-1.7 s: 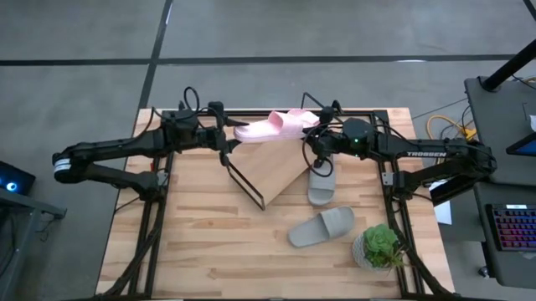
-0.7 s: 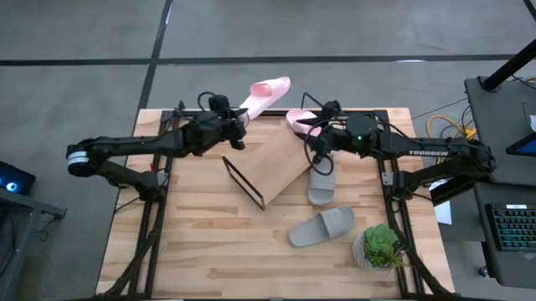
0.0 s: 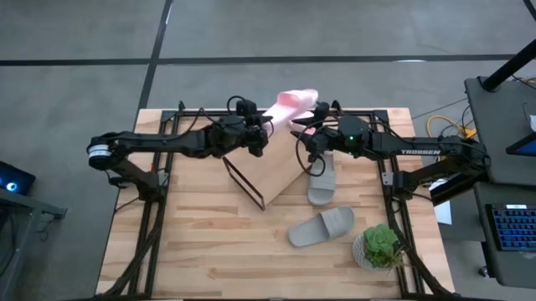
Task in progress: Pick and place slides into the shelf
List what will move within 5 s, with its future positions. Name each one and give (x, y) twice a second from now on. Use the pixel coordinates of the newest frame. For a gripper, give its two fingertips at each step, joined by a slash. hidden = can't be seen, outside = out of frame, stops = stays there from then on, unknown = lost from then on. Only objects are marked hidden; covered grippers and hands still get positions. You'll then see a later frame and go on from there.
pink slide sandal: (289, 112) (292, 116) (295, 120) (294, 123) (289, 132) (287, 138) (284, 136) (279, 133) (273, 130) (278, 132) (281, 132)
robot's left gripper: (271, 118)/(271, 120) (277, 121)/(278, 123) (282, 126)/(282, 128) (280, 123)/(281, 131) (262, 134)/(262, 146) (263, 141)/(263, 153) (275, 143)/(275, 154) (282, 147)/(282, 150) (274, 139)/(274, 142) (277, 150)/(277, 152) (283, 148)/(283, 150)
robot's right gripper: (291, 131)/(292, 121) (294, 128)/(296, 117) (294, 125)/(296, 115) (294, 123)/(295, 120) (288, 139)/(288, 136) (287, 143)/(287, 140) (287, 144)/(287, 140) (287, 144)/(287, 140) (293, 135)/(296, 122) (296, 133)/(299, 120) (292, 131)/(293, 118)

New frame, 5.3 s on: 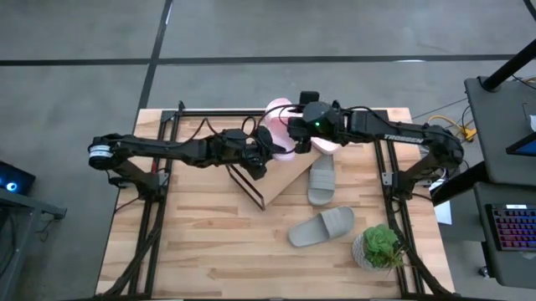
pink slide sandal: (281, 130) (282, 132) (282, 131) (276, 131) (275, 134) (283, 140) (290, 145) (289, 147) (287, 144) (285, 140) (284, 138)
robot's left gripper: (284, 149)/(283, 151) (284, 154)/(283, 155) (284, 151)/(282, 156) (266, 150)/(265, 156) (262, 149)/(260, 156) (255, 139)/(253, 154) (254, 132)/(254, 146) (262, 132)/(262, 146) (266, 133)/(266, 139) (262, 130)/(262, 131) (262, 129)/(262, 130)
robot's right gripper: (287, 124)/(288, 112) (287, 118)/(288, 111) (288, 114)/(288, 114) (285, 118)/(285, 118) (284, 109)/(284, 109) (282, 116)/(282, 116) (282, 130)/(282, 130) (281, 131)/(281, 131) (281, 132)/(281, 132) (284, 126)/(284, 123) (286, 140)/(283, 129)

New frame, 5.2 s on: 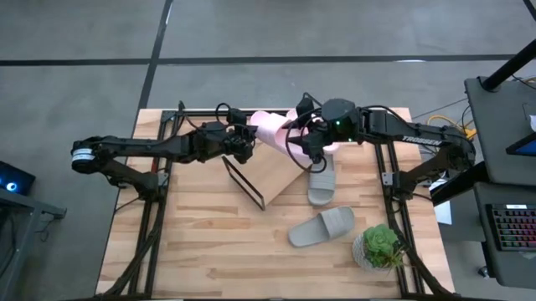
pink slide sandal: (283, 138) (285, 138) (285, 133) (282, 120) (283, 121) (285, 121) (288, 125) (290, 130) (293, 136) (292, 146) (293, 146)
robot's left gripper: (262, 129)/(262, 130) (266, 133)/(266, 134) (261, 120)/(261, 121) (257, 113)/(257, 114) (262, 116)/(262, 117) (262, 115)/(262, 116) (262, 114)/(262, 117) (253, 114)/(254, 125) (235, 115)/(238, 127) (237, 117)/(240, 128) (240, 118)/(243, 129)
robot's right gripper: (286, 137)/(283, 127) (294, 136)/(291, 126) (305, 144)/(302, 134) (306, 142)/(304, 132) (309, 140)/(306, 127) (306, 140)/(304, 129) (300, 135)/(299, 133) (301, 138)/(300, 135) (306, 146)/(306, 144) (308, 155)/(307, 153) (307, 157)/(306, 155)

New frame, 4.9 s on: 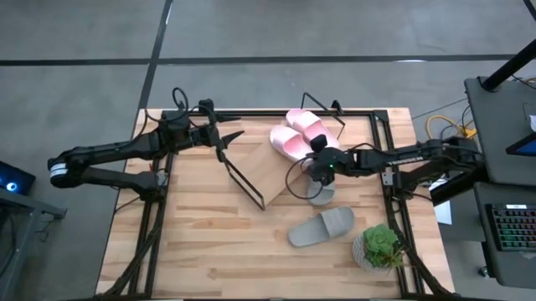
robot's right gripper: (307, 158)/(307, 156) (308, 157)/(307, 151) (313, 162)/(311, 155) (316, 168)/(314, 157) (315, 174)/(313, 163) (315, 168)/(313, 153) (314, 167)/(311, 151) (301, 154)/(297, 141) (300, 143)/(297, 135) (296, 137)/(296, 136) (294, 131)/(294, 131)

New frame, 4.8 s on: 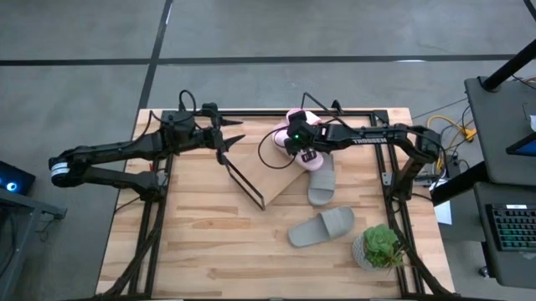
robot's right gripper: (293, 134)/(293, 134) (293, 133)/(293, 133) (294, 136)/(293, 132) (298, 138)/(297, 126) (315, 155)/(316, 143) (323, 191)/(324, 179) (326, 190)/(327, 179) (324, 189)/(325, 178) (329, 185)/(329, 183) (336, 185)/(336, 185) (343, 184)/(343, 184)

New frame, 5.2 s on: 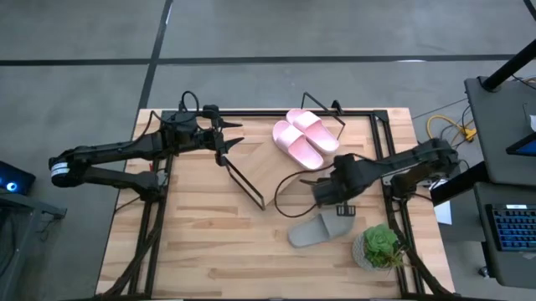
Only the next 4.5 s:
grey slide sandal: hidden (334, 189) (321, 188) (294, 176) (279, 169) (275, 165) (274, 161) stops
robot's left gripper: (241, 125)/(243, 136) (241, 125)/(243, 136) (241, 125)/(243, 136) (236, 124)/(238, 135) (228, 125)/(230, 136) stops
robot's right gripper: (341, 187)/(341, 187) (347, 182)/(347, 181) (336, 185)/(336, 184) (307, 169)/(307, 169) (292, 164)/(292, 164) (288, 161)/(288, 161) (288, 160)/(288, 160) (290, 160)/(289, 159) (291, 164)/(289, 156) (294, 166)/(292, 156)

